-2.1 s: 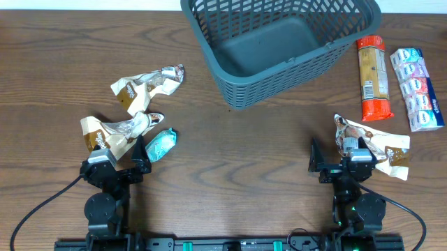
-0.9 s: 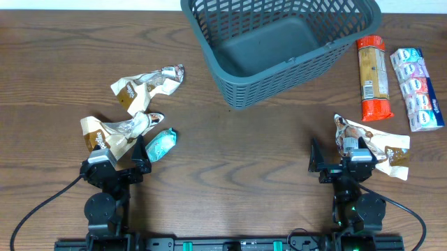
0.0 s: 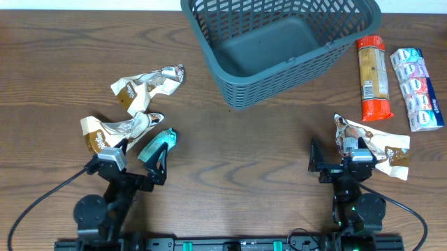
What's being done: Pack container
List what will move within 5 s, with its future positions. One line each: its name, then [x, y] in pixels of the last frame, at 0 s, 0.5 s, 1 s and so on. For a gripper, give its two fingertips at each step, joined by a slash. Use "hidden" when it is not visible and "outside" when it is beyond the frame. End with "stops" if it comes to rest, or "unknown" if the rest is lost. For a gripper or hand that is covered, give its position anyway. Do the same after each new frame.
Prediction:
robot's left gripper: [126, 140]/[160, 144] [159, 111]/[194, 135] [255, 128]/[275, 166] [248, 133]/[277, 163] [245, 113]/[278, 142] [256, 132]/[285, 164] [265, 146]/[290, 175] [287, 137]/[288, 137] [274, 109]/[275, 109] [273, 113]/[274, 114] [263, 107]/[264, 107]
robot's right gripper: [317, 140]/[355, 139] [340, 130]/[387, 127] [343, 91]/[396, 74] [358, 44]/[415, 34] outside [322, 3]/outside outside outside outside outside [342, 2]/[342, 2]

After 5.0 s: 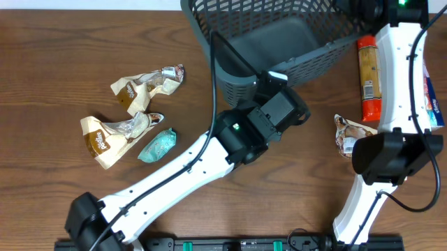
grey plastic basket: [278, 40] [278, 40] [282, 38] [290, 38] [296, 38] stops
robot's left gripper: [263, 107]/[264, 107] [250, 94]/[251, 94] [244, 82]/[245, 82] [228, 72]/[228, 72] [217, 66]/[218, 66] [214, 65]/[221, 66] [205, 67]/[223, 70] [152, 70]/[191, 74] [128, 80]/[177, 84] stops
robot's right gripper: [342, 2]/[342, 2] [339, 16]/[339, 16] [340, 26]/[340, 26] [344, 41]/[344, 41] [341, 43]/[341, 43] [331, 30]/[333, 31] outside [402, 3]/outside [437, 32]/outside outside [429, 69]/outside

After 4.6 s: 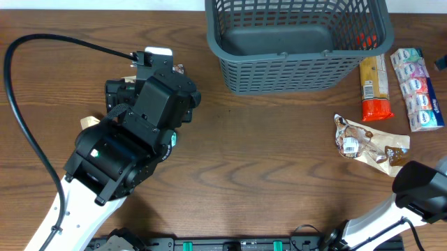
robot's left gripper: [125, 82]/[175, 86] [125, 82]/[175, 86] [125, 83]/[174, 87] [122, 88]/[171, 94] [122, 88]/[171, 94] [122, 89]/[171, 94] stops
robot's right gripper: [444, 71]/outside [423, 80]/[438, 119] [414, 117]/[423, 156] [383, 140]/[375, 173] [389, 136]/[376, 166] [370, 123]/[364, 151] [367, 133]/[363, 161] [369, 132]/[367, 160] [367, 130]/[368, 159] [364, 148]/[365, 150] [365, 154]/[365, 154]

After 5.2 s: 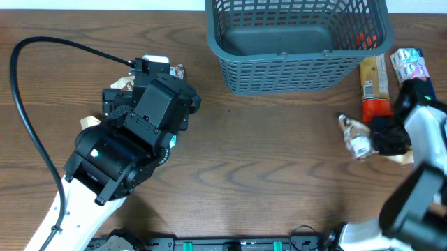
cream and brown snack pouch: [377, 141] [425, 91] [402, 36] [348, 8] [322, 26] [295, 43] stops
robot's right gripper: [376, 146]/[376, 146] outside outside outside [331, 13]/[337, 15] [326, 12]/[337, 15] outside [419, 21]/outside [420, 36]/outside [389, 58]/[425, 56] [374, 72]/[405, 74]

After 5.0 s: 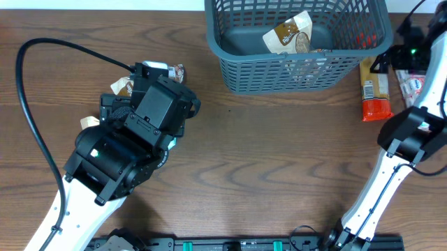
orange-ended spaghetti packet: [374, 78] [374, 78] [374, 78] [374, 78] [375, 78] [378, 77] [411, 55] [439, 21] [396, 3] [345, 5] [340, 19]
robot's right gripper: [374, 72]/[405, 74] [367, 77]/[397, 80] [366, 79]/[396, 81] [353, 84]/[383, 84] [364, 86]/[378, 87] [375, 85]/[375, 85] [413, 63]/[414, 63] outside outside outside [339, 11]/[340, 11]

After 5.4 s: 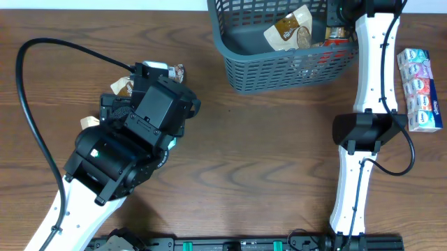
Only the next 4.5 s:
cream and brown snack pouch: [295, 39] [288, 31] [286, 32] stops
orange-ended spaghetti packet: [337, 29] [324, 36] stops
multicoloured tissue multipack: [420, 90] [420, 90] [420, 90] [420, 90] [420, 90] [420, 90] [420, 90] [420, 88] [421, 87] [432, 70]
robot's right gripper: [337, 17]/[338, 17] [330, 14]/[347, 14] outside [435, 34]/outside [445, 57]/outside [420, 81]/outside [404, 100]/[436, 104] [416, 106]/[442, 111] [426, 106]/[427, 106] [429, 98]/[430, 98]

